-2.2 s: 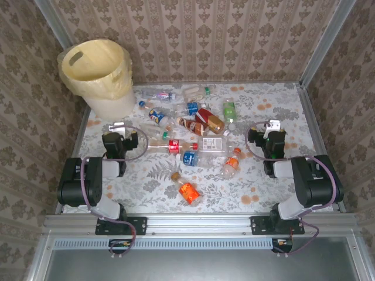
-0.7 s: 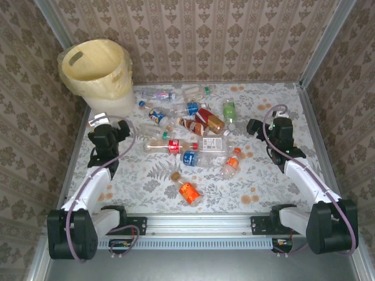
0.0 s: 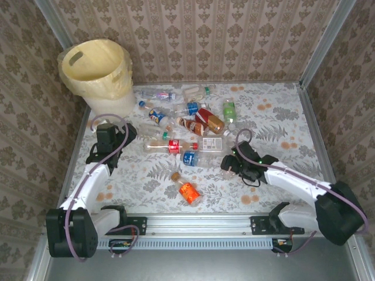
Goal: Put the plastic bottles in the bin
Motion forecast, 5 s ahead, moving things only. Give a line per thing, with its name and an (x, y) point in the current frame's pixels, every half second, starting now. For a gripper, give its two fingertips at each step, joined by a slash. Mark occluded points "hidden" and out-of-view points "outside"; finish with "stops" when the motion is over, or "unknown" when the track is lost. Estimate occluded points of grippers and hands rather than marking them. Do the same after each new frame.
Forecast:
clear bottle with orange cap: (231, 163) hidden (237, 138) (220, 128) (205, 121) (198, 119) (192, 117) hidden hidden hidden hidden
robot's left gripper: (114, 141)/(129, 129) (118, 141)/(133, 129) (142, 131)/(156, 122) (173, 116)/(185, 113) (193, 117)/(203, 116) (201, 117)/(206, 117) (193, 115)/(199, 115) (142, 93)/(152, 90) (102, 58)/(114, 54) (88, 40)/(100, 38) (99, 57)/(110, 53)
robot's right gripper: (226, 165)/(244, 172) (229, 172)/(241, 176) (235, 164)/(246, 166) (214, 134)/(225, 133) (198, 133)/(206, 131) (192, 131)/(201, 127) (192, 134)/(208, 124) (222, 125)/(242, 125) (245, 124)/(262, 131) (243, 127)/(260, 134) (242, 129)/(259, 137)

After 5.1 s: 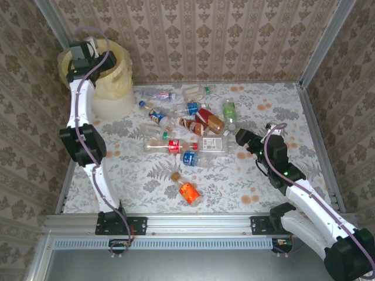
orange-label bottle with gold cap: (187, 189) (187, 189) (187, 189) (187, 189) (187, 189) (187, 189) (187, 189) (187, 185) (187, 165) (192, 132) (199, 122)
white bin with yellow liner: (99, 78) (100, 78) (102, 79) (105, 81) (109, 82) stops
robot's left gripper: (102, 61)/(112, 57) (108, 66)/(116, 59) (114, 68)/(122, 61) (112, 71)/(121, 62) (107, 66)/(120, 56) (113, 82)/(128, 72) (101, 95)/(118, 83) (103, 100)/(120, 88) (112, 100)/(127, 88) (141, 95)/(155, 88) (172, 115)/(184, 112)
robot's right gripper: (241, 130)/(258, 137) (239, 132)/(256, 139) (236, 131)/(253, 138) (234, 132)/(251, 139) (213, 147)/(230, 145) (188, 188)/(201, 172) (187, 196)/(195, 181) (194, 195)/(199, 184) (189, 175)/(196, 165) (192, 141)/(201, 137) (194, 134)/(202, 132)

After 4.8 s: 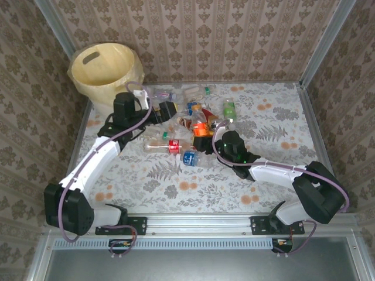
orange-label bottle with gold cap: (200, 124) (196, 121) (189, 124) (188, 126) (182, 123) (161, 96) (135, 77) (112, 69) (106, 73) (110, 76) hidden
robot's left gripper: (163, 111)/(176, 107) (183, 119)/(195, 117) (194, 119)/(201, 119) (191, 118)/(198, 118) (183, 115)/(191, 114) (163, 85)/(175, 84) (117, 47)/(132, 46) (95, 49)/(109, 47) (99, 66)/(111, 63) (104, 71)/(119, 67) (109, 65)/(129, 59)
robot's right gripper: (194, 136)/(203, 134) (190, 134)/(198, 133) (183, 137)/(191, 134) (182, 142)/(196, 135) (198, 140)/(217, 132) (214, 133)/(236, 131) (217, 130)/(239, 129) (218, 131)/(240, 130) (218, 131)/(240, 130) (221, 134)/(242, 134) (226, 133)/(247, 136)

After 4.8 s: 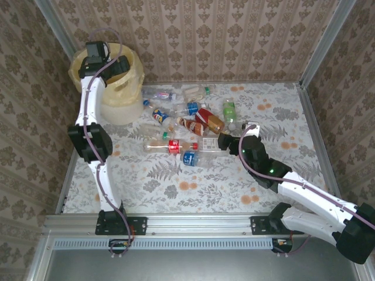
square clear bottle with white label: (214, 145) (214, 145) (214, 145) (214, 145) (214, 145) (214, 145) (218, 148) (219, 150) (220, 148) (218, 141) (214, 131)
robot's left gripper: (107, 70)/(125, 64) (112, 53)/(132, 47) (123, 60)/(139, 52) (140, 78)/(155, 72) (137, 94)/(154, 88) (131, 99)/(149, 93) (129, 100)/(147, 95) (134, 102)/(151, 96) (135, 102)/(152, 96) (139, 100)/(156, 95) (176, 112)/(190, 112)
robot's right gripper: (224, 133)/(245, 135) (226, 137)/(247, 140) (224, 143)/(244, 145) (210, 143)/(228, 140) (212, 151)/(224, 136) (218, 150)/(223, 132) (220, 154)/(225, 136) (227, 165)/(235, 148) (225, 163)/(233, 148) (226, 158)/(235, 145) (219, 139)/(233, 128)

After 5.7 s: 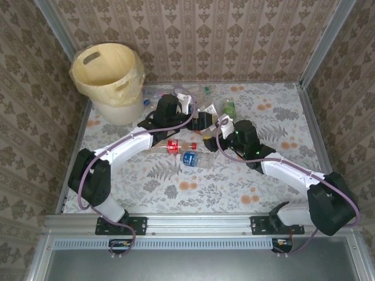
square clear bottle with white label: (208, 118) (206, 118) (203, 118) (189, 110) (163, 101) hidden hidden hidden hidden hidden hidden
robot's left gripper: (199, 118)/(213, 119) (205, 112)/(212, 112) (202, 112)/(210, 112) (184, 107)/(193, 106) (157, 86)/(169, 87) (126, 45)/(142, 48) (79, 28)/(95, 29) (83, 48)/(97, 49) (79, 63)/(94, 57) (89, 60)/(106, 53) (117, 59)/(139, 56)
robot's right gripper: (205, 137)/(218, 127) (201, 137)/(216, 126) (205, 143)/(220, 128) (224, 129)/(246, 121) (241, 125)/(263, 126) (242, 125)/(264, 128) (242, 126)/(262, 131) (239, 127)/(259, 132) (238, 127)/(259, 132) (236, 128)/(257, 133) (232, 131)/(251, 134)

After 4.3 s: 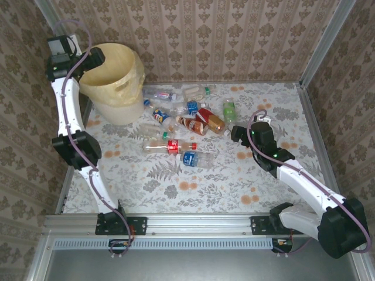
blue-label bottle with white cap: (196, 159) (196, 159) (196, 159) (196, 159) (195, 160) (195, 161) (195, 159) (192, 149) (197, 125) (197, 119) (195, 116)
robot's left gripper: (84, 62)/(100, 55) (104, 54)/(125, 49) (132, 75)/(153, 70) (125, 97)/(145, 89) (115, 106)/(134, 95) (113, 108)/(132, 96) (113, 109)/(132, 97) (124, 109)/(141, 100) (156, 110)/(169, 105) (187, 115)/(199, 115) (192, 114)/(203, 112)
robot's right gripper: (237, 128)/(258, 133) (234, 129)/(254, 133) (222, 137)/(241, 135) (202, 152)/(218, 143) (194, 167)/(206, 154) (196, 173)/(207, 159) (200, 170)/(208, 161) (198, 160)/(206, 151) (198, 138)/(208, 133) (195, 134)/(205, 131) (192, 129)/(201, 127)

